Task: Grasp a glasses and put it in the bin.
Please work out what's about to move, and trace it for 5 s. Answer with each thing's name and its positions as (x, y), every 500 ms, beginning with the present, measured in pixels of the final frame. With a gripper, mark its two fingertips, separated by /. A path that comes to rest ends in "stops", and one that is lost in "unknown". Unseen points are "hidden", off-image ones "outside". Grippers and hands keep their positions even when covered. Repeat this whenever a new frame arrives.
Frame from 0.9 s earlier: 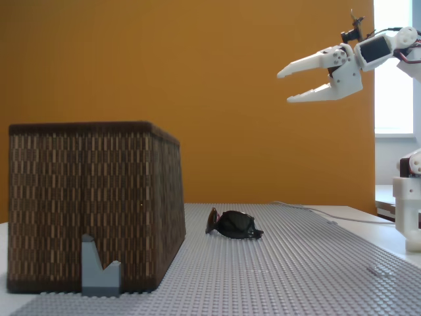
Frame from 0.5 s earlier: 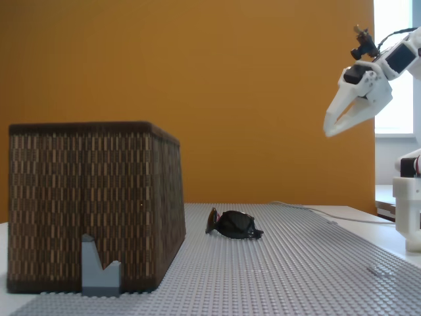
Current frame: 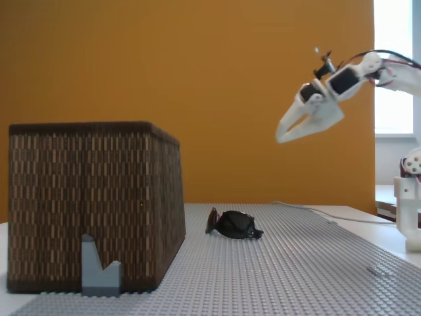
dark sunglasses: (233, 224) (233, 224) (233, 224) (233, 224) (236, 223) (222, 210) (229, 222) (281, 231) (307, 233) (310, 234) (291, 212)
gripper: (277, 141)/(277, 141) (252, 180)/(248, 177) (259, 204)/(238, 200) (249, 215)/(229, 212) (231, 213)/(230, 213) (223, 204)/(222, 203) (210, 117)/(210, 117) (237, 168)/(232, 164) (307, 192)/(285, 192) (312, 215)/(287, 215) (298, 222)/(297, 222)

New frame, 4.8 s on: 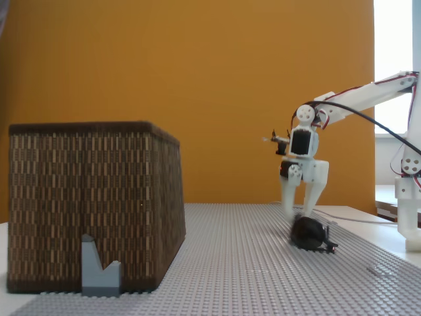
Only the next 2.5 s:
dark sunglasses: (311, 234) (260, 179) (208, 123) (170, 96) (155, 110) (147, 117)
gripper: (300, 224)/(288, 222) (258, 178)/(258, 178) (217, 66)/(217, 66) (158, 50)/(158, 50) (134, 108)/(132, 82) (147, 108)/(134, 46)

